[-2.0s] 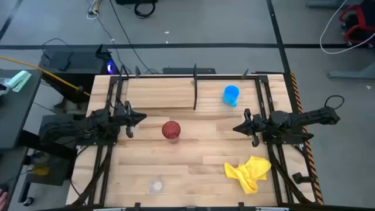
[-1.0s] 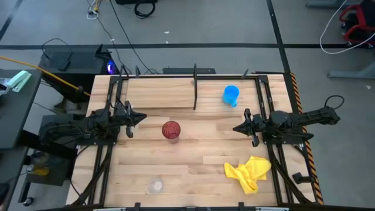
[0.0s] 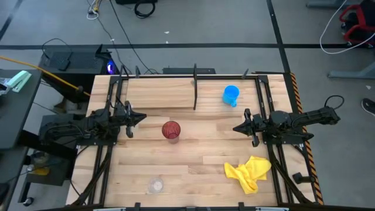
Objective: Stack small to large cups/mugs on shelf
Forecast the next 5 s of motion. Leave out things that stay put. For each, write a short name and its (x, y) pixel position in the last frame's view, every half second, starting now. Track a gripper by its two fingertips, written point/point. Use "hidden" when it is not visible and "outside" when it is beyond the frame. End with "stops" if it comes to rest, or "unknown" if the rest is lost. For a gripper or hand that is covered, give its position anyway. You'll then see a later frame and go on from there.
robot's left gripper: (147, 115)/(147, 116) (147, 115)/(147, 116) (146, 114)/(146, 114) (137, 101)/(137, 101) (126, 96)/(125, 96) (150, 102)/(150, 103) (154, 106)/(154, 106) (161, 116)/(162, 118) (163, 118)/(165, 123) (166, 122)/(169, 127) (168, 120)/(170, 124)
robot's right gripper: (233, 129)/(233, 129) (233, 129)/(233, 129) (233, 129)/(233, 129) (233, 129)/(233, 129) (235, 126)/(235, 125) (241, 120)/(240, 120) (241, 120)/(241, 120) (239, 121)/(239, 121) (237, 123)/(237, 123) stops

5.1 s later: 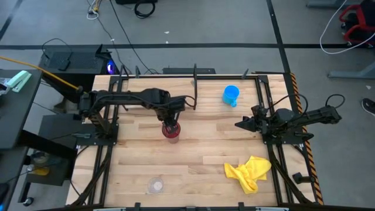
red translucent cup: (171, 132) (172, 129) (167, 112) (160, 88) (148, 79) (138, 83) (134, 87) stops
robot's left gripper: (168, 120)/(169, 123) (168, 120)/(169, 121) (162, 109)/(163, 109) (154, 81)/(154, 81) (140, 68)/(141, 68) (127, 79)/(128, 80) (126, 78)/(126, 78) (131, 77)/(131, 77) (130, 79)/(130, 79) stops

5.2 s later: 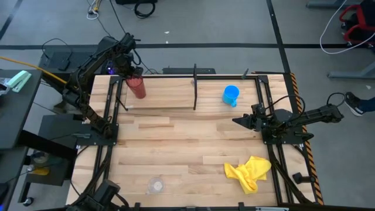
robot's left gripper: (128, 78)/(131, 79) (124, 74)/(129, 75) (126, 79)/(129, 80) (135, 96)/(138, 99) (148, 120)/(150, 122) (153, 122)/(156, 124) (153, 122)/(155, 125) (153, 119)/(155, 121) stops
robot's right gripper: (232, 120)/(232, 120) (236, 114)/(236, 113) (259, 90)/(257, 89) (256, 79)/(257, 78) (268, 69)/(270, 68) (257, 73)/(257, 73) (241, 82)/(242, 82) (237, 90)/(239, 90) (235, 90)/(239, 89) stops

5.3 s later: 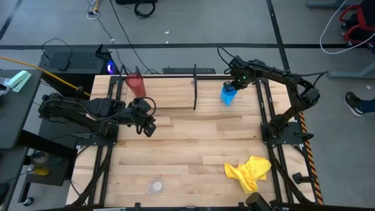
blue mug: (229, 94) (222, 104) (216, 115) (209, 125) (190, 106) (170, 87) (165, 90) (165, 88) (170, 97) (170, 114) (166, 125)
robot's left gripper: (154, 118)/(155, 120) (153, 118)/(155, 120) (152, 119)/(153, 120) (151, 119)/(152, 120) (136, 119)/(136, 120) (131, 122)/(132, 122) (132, 121)/(132, 122) (135, 119)/(135, 119) (142, 105)/(143, 105) (130, 113)/(130, 113) (123, 115)/(123, 115)
robot's right gripper: (235, 89)/(235, 89) (237, 92)/(237, 92) (236, 103)/(236, 103) (215, 116)/(215, 116) (186, 98)/(186, 98) (177, 82)/(177, 82) (173, 84)/(173, 84) (173, 82)/(173, 82) (175, 87)/(175, 87) (175, 115)/(175, 115) (172, 115)/(172, 115)

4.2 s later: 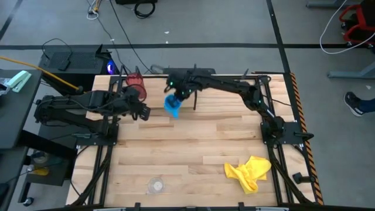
blue mug: (173, 105) (168, 120) (166, 125) (166, 124) (166, 124) (166, 125) stops
robot's left gripper: (146, 105)/(146, 105) (125, 115)/(125, 115) (124, 114)/(124, 114) (124, 113)/(125, 113) stops
robot's right gripper: (178, 99)/(178, 99) (170, 119)/(170, 119) (174, 119)/(174, 119) (173, 119)/(173, 119) (171, 118)/(171, 118) (171, 119)/(171, 118) (171, 119)/(172, 118) (169, 119)/(170, 118) (172, 121)/(173, 120) (169, 121)/(171, 119) (168, 121)/(171, 118)

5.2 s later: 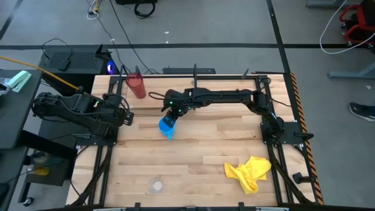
robot's left gripper: (126, 113)/(127, 113) (122, 112)/(123, 112) (118, 105)/(118, 105) (118, 105)/(119, 105) (119, 104)/(120, 104) (119, 104)/(119, 104) (119, 104)/(120, 105) (124, 106)/(125, 107) (141, 109)/(142, 109) (155, 112)/(157, 113) (160, 115)/(162, 118)
robot's right gripper: (167, 118)/(170, 114) (146, 95)/(148, 93) (147, 80)/(148, 77) (140, 83)/(141, 80) (139, 81)/(141, 78) (141, 81)/(143, 78) (139, 90)/(141, 87) (158, 105)/(159, 101) (193, 102)/(195, 97) (220, 111)/(222, 107) (226, 123)/(228, 120)

